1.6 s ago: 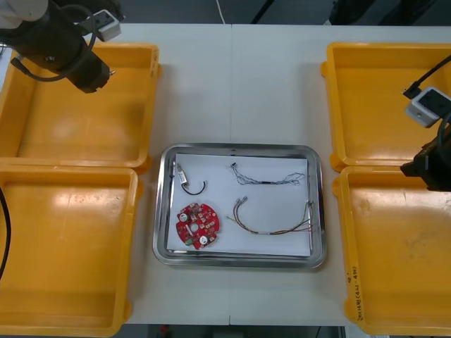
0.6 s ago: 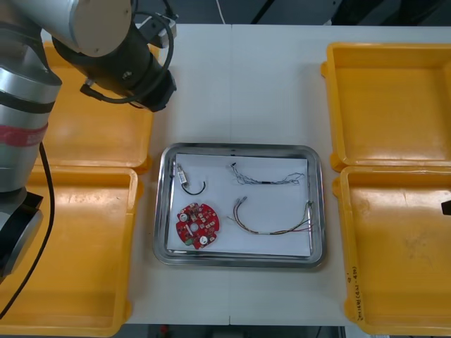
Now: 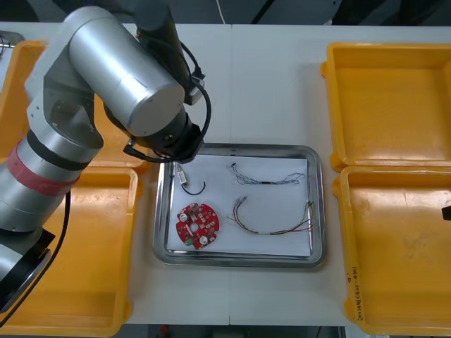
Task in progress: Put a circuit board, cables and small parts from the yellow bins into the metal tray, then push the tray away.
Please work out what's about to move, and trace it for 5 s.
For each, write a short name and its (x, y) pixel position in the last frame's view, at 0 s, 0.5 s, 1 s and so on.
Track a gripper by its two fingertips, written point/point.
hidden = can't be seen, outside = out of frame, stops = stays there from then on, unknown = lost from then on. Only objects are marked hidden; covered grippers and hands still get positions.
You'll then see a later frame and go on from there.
robot's left gripper: (180, 150)/(174, 147) (196, 170)/(189, 168) (202, 178)/(196, 176) (209, 181)/(190, 174) (210, 180)/(189, 173) (205, 170)/(182, 164) (160, 145)/(135, 143) (109, 133)/(84, 136) (67, 153)/(40, 156) (42, 174)/(14, 173) (34, 190)/(5, 190)
robot's right gripper: (444, 214)/outside (443, 215)/outside (443, 214)/outside (443, 215)/outside (443, 215)/outside (441, 213)/outside (413, 215)/(439, 210) (363, 213)/(384, 199) (314, 229)/(330, 208) (279, 242)/(287, 217) (249, 245)/(249, 219)

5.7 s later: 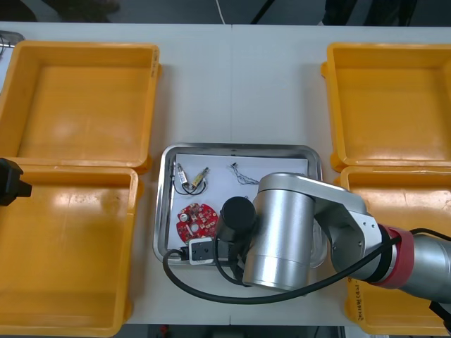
small yellow metal part with black wire: (195, 181) (195, 181) (195, 181) (194, 180) (192, 172) (192, 153) (199, 132) (200, 115) (199, 100) (195, 86) (188, 78)
metal tray: (240, 206) (240, 206) (240, 206) (239, 204) (237, 193) (237, 173) (243, 151) (242, 133) (238, 117) (233, 102) (232, 91)
round red circuit board: (197, 225) (197, 225) (197, 225) (197, 224) (196, 216) (197, 195) (203, 171) (203, 152) (200, 137) (195, 123) (194, 113)
small silver part with black wire: (187, 180) (187, 180) (187, 180) (186, 179) (183, 171) (185, 153) (191, 131) (193, 114) (192, 98) (188, 85) (179, 81)
thin dark cable bundle: (266, 178) (266, 178) (266, 178) (265, 176) (261, 166) (261, 148) (266, 128) (267, 113) (264, 99) (260, 84) (253, 72)
multicolored cable bundle: (269, 222) (269, 222) (269, 222) (269, 220) (266, 208) (266, 188) (270, 165) (269, 148) (264, 133) (259, 118) (258, 103)
robot's right gripper: (243, 265)/(241, 240) (244, 268)/(242, 243) (242, 271)/(240, 246) (240, 261)/(240, 253) (240, 255)/(239, 248) (241, 231)/(241, 225) (245, 205)/(245, 199) (245, 185)/(245, 179) (240, 169)/(240, 163) (230, 151)/(230, 145) (233, 140)/(233, 135)

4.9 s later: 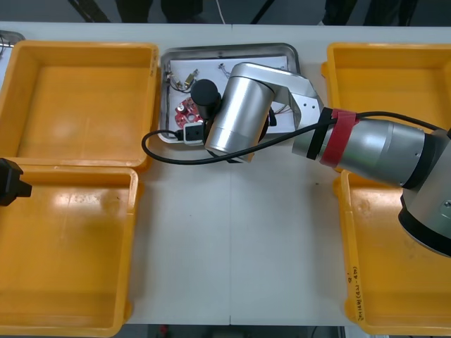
small yellow metal part with black wire: (187, 80) (191, 71) (195, 63) stops
metal tray: (231, 93) (234, 84) (237, 76) (237, 71) (237, 71) (237, 73) stops
round red circuit board: (193, 115) (196, 105) (199, 95) (200, 90) (200, 91) stops
small silver part with black wire: (178, 83) (183, 73) (188, 63) stops
thin dark cable bundle: (252, 73) (255, 67) (260, 60) hidden hidden hidden (259, 58) stops
multicolored cable bundle: (257, 104) (259, 98) (262, 92) (263, 87) (262, 87) (263, 89) stops
robot's right gripper: (233, 141)/(233, 136) (232, 132)/(232, 127) (235, 122)/(235, 117) (237, 121)/(237, 108) (241, 132)/(243, 112) (244, 135)/(249, 115) (269, 143)/(278, 122) (296, 136)/(315, 122) (373, 150)/(396, 148) (439, 165)/outside outside

